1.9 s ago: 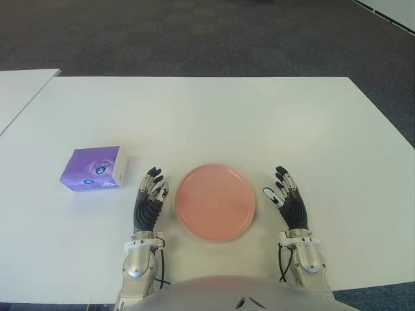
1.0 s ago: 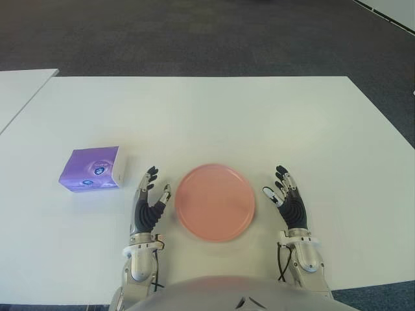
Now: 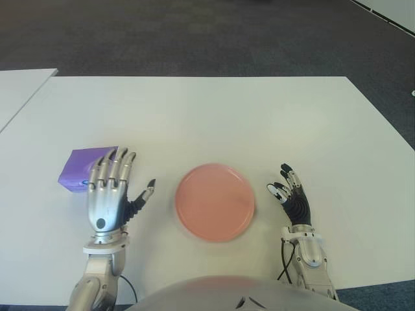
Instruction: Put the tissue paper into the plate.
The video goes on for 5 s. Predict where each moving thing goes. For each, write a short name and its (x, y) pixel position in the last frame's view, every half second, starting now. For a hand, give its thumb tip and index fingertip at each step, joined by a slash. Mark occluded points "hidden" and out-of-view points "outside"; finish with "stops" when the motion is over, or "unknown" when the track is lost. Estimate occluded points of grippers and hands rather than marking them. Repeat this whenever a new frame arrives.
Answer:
purple tissue pack: (93, 168) (93, 168) (93, 168) (93, 168) (93, 168) (94, 168) (95, 166) (95, 163) (95, 161) stops
left robot hand: (154, 179)/(135, 153) (147, 180)/(126, 150) (137, 179)/(118, 149) (129, 178)/(111, 150) (120, 174)/(102, 148) (118, 175)/(101, 150) (122, 176)/(105, 150) (126, 175)/(108, 146) (129, 173)/(111, 141) (130, 167)/(111, 139) (131, 162)/(110, 136)
right robot hand: (268, 185)/(282, 165) (269, 185)/(283, 165) (269, 185)/(284, 163) (270, 184)/(284, 162) (273, 184)/(286, 162) (280, 186)/(293, 164) (285, 187)/(298, 166) (289, 188)/(302, 167) (293, 189)/(305, 167) (295, 189)/(306, 167) (297, 188)/(306, 166)

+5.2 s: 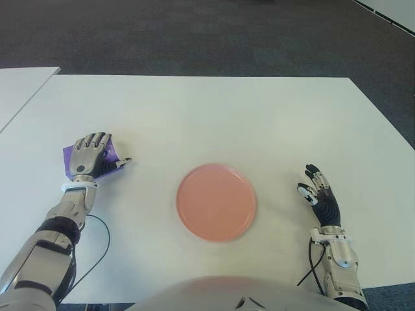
right robot hand: (298, 188)/(307, 166) (303, 193)/(310, 170) (307, 198)/(313, 173) (312, 200)/(319, 175) (317, 198)/(329, 174) (319, 192)/(334, 167) (320, 189)/(330, 166) (324, 186)/(329, 164) (325, 185)/(328, 165) (323, 184)/(327, 165) (320, 183)/(326, 165)

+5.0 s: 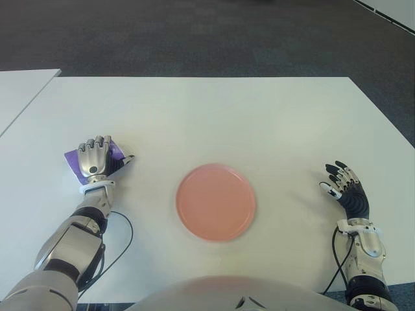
purple tissue pack: (95, 161) (108, 143) (105, 132) (118, 130) (167, 153) (192, 159) (206, 169) (211, 177) stops
left robot hand: (134, 156)/(109, 137) (145, 140)/(122, 119) (148, 131)/(124, 106) (163, 132)/(140, 104) (207, 160)/(191, 130) (231, 174)/(220, 139) (244, 190)/(237, 153) (247, 203)/(243, 165) (249, 205)/(246, 166) (254, 200)/(248, 156) (256, 200)/(250, 150)
right robot hand: (320, 183)/(326, 165) (312, 185)/(323, 163) (314, 183)/(324, 163) (313, 182)/(320, 163) (310, 180)/(314, 163) (304, 178)/(307, 164) (300, 183)/(306, 162) (300, 185)/(308, 161) (298, 188)/(304, 161) (297, 183)/(306, 158) (297, 182)/(302, 161)

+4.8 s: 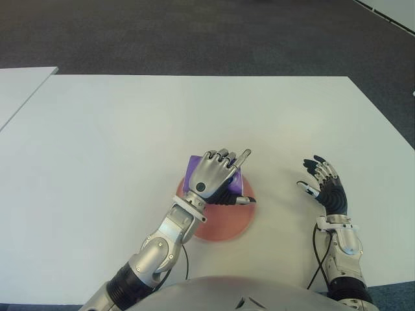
purple tissue pack: (213, 178) (214, 179) (219, 185) (222, 190) stops
left robot hand: (255, 201)/(250, 150) (258, 199)/(250, 149) (259, 197)/(250, 147) (257, 188)/(245, 139) (257, 179)/(240, 131) (254, 174)/(236, 128) (219, 144)/(209, 122) (189, 143)/(184, 131) (178, 155)/(178, 146) (175, 167)/(176, 159) (175, 173)/(177, 166)
right robot hand: (298, 183)/(304, 161) (297, 181)/(299, 162) (296, 180)/(298, 162) (296, 178)/(298, 162) (296, 176)/(299, 161) (292, 174)/(298, 158) (292, 172)/(294, 158) (292, 173)/(296, 157) (290, 178)/(291, 159) (292, 177)/(290, 157) (294, 176)/(294, 154)

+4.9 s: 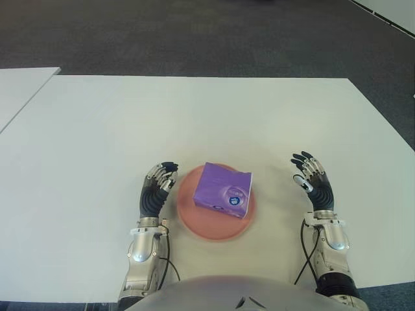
left robot hand: (176, 172)/(177, 165) (174, 175)/(174, 168) (169, 175)/(166, 166) (169, 174)/(164, 165) (169, 175)/(164, 167) (166, 179)/(162, 169) (162, 183)/(160, 172) (155, 186)/(155, 176) stops
right robot hand: (294, 176)/(293, 155) (295, 177)/(298, 152) (295, 183)/(299, 157) (293, 189)/(299, 162) (286, 194)/(292, 165) (280, 200)/(287, 170) (274, 207)/(282, 176) (267, 208)/(276, 179) (267, 206)/(276, 179) stops

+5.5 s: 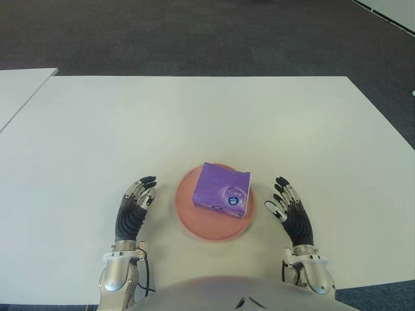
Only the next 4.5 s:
left robot hand: (154, 189)/(156, 178) (155, 189)/(157, 178) (158, 189)/(161, 180) (161, 190)/(165, 181) (162, 191)/(166, 182) stops

